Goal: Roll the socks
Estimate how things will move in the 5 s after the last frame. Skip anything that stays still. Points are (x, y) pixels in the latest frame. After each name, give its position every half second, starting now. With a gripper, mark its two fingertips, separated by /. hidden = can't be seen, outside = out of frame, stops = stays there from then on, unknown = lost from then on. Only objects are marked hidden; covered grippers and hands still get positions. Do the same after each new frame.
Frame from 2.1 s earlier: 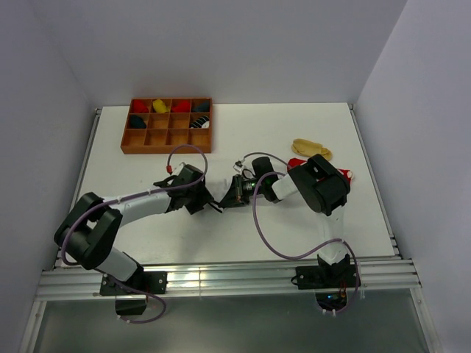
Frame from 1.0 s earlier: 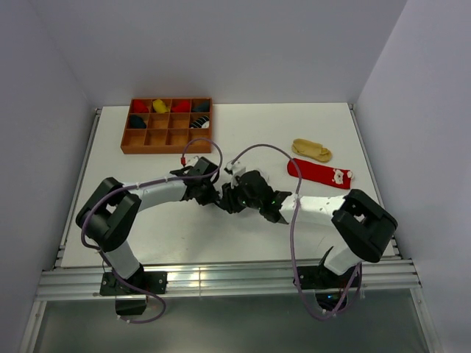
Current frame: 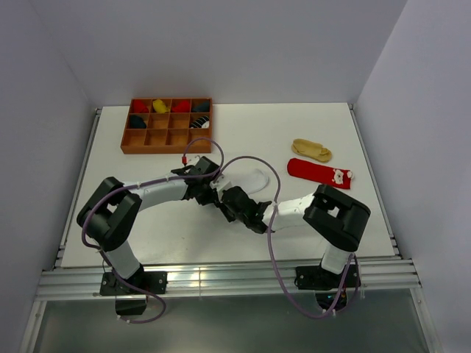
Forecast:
robot's left gripper: (213, 201)/(217, 199) (202, 207)/(216, 198) (204, 207)/(218, 196) (208, 206)/(221, 196) (214, 201)/(221, 195) (216, 201)/(218, 200) (213, 202)/(215, 201) (214, 202)/(216, 201) (213, 202)/(216, 201) (211, 202)/(216, 200) (199, 199)/(213, 190)

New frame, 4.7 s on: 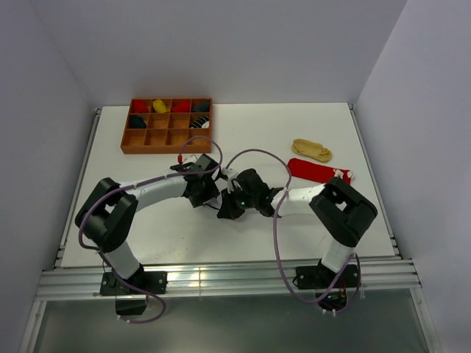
robot's left gripper: (203, 203)/(216, 196) (199, 201)/(211, 191) (203, 205)/(214, 196) (207, 207)/(214, 202) (216, 202)/(218, 201) stops
robot's right gripper: (219, 214)/(219, 214) (223, 212)/(223, 212) (223, 212)/(223, 212) (224, 211)/(224, 211) (227, 208)/(229, 208) (243, 190)/(247, 190) (243, 185)/(248, 185) (227, 213)/(236, 207) (221, 216)/(230, 209) (220, 213)/(228, 206) (224, 210)/(224, 209)

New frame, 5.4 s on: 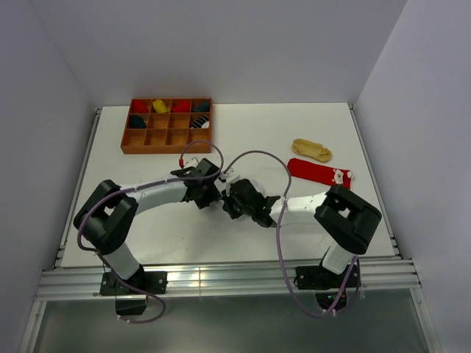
robot's left gripper: (209, 204)/(218, 198) (205, 193)/(215, 186) (223, 193)/(231, 192) (228, 193)/(228, 193) (221, 192)/(222, 191) (206, 188)/(219, 181) (212, 204)/(224, 196) (219, 203)/(226, 198) (223, 201)/(229, 198) stops
robot's right gripper: (226, 206)/(226, 206) (226, 209)/(226, 209) (226, 210)/(226, 210) (227, 210)/(227, 210) (229, 209)/(229, 209) (231, 208)/(231, 208) (232, 208)/(232, 208) (232, 208)/(232, 208) (244, 200)/(248, 200) (238, 201)/(246, 198) (229, 212)/(237, 206)

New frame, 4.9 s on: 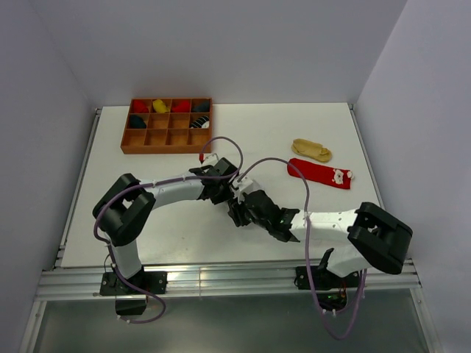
robot's left gripper: (224, 200)/(230, 197) (224, 200)/(231, 198) (223, 200)/(232, 197) (213, 182)/(226, 178) (226, 191)/(237, 191) (232, 192)/(232, 192) (226, 190)/(235, 189) (214, 188)/(229, 181) (219, 203)/(233, 197) (229, 201)/(235, 198) (232, 199)/(238, 197)
robot's right gripper: (229, 212)/(237, 206) (229, 211)/(238, 205) (233, 206)/(233, 206) (232, 207)/(232, 207) (231, 208)/(231, 208) (233, 209)/(233, 209) (238, 208)/(238, 208) (239, 207)/(239, 207) (240, 207)/(240, 207) (241, 205)/(241, 206) (244, 195)/(252, 193)

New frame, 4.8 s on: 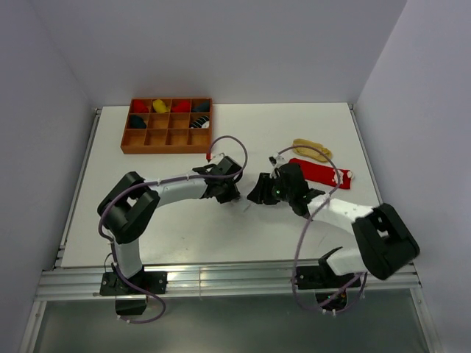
robot's left gripper: (232, 199)/(238, 197) (232, 199)/(238, 197) (232, 199)/(238, 197) (232, 199)/(238, 198) (230, 198)/(237, 196) (218, 198)/(234, 192) (213, 189)/(228, 178) (222, 197)/(237, 188) (227, 197)/(242, 189) (230, 193)/(244, 186) (233, 191)/(243, 186)
robot's right gripper: (248, 197)/(254, 197) (241, 208)/(249, 203) (237, 208)/(245, 203) (235, 207)/(243, 202) (239, 202)/(239, 202) (240, 199)/(240, 199) (246, 198)/(246, 198) stops

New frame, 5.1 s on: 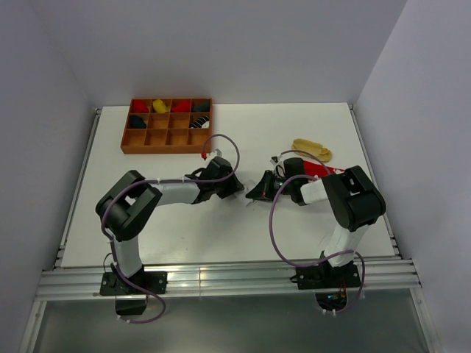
white sock with black stripes: (247, 193) (248, 193) (248, 193) (247, 193) (245, 192) (243, 194) (241, 197) (240, 199) (240, 198) (242, 197) (244, 196)
robot's left gripper: (235, 191)/(242, 187) (239, 190)/(243, 188) (238, 190)/(243, 188) (237, 191)/(242, 190) (236, 191)/(241, 189) (227, 193)/(240, 189) (215, 193)/(230, 185) (220, 201)/(233, 193) (230, 197)/(235, 194) stops
robot's right gripper: (248, 197)/(248, 197) (248, 196)/(252, 197) (247, 204)/(256, 201) (240, 205)/(250, 199) (244, 200)/(244, 200) (242, 203)/(242, 203) (239, 205)/(239, 205) (240, 205)/(240, 205) (242, 203)/(242, 203) (239, 202)/(246, 199) (235, 206)/(244, 201)

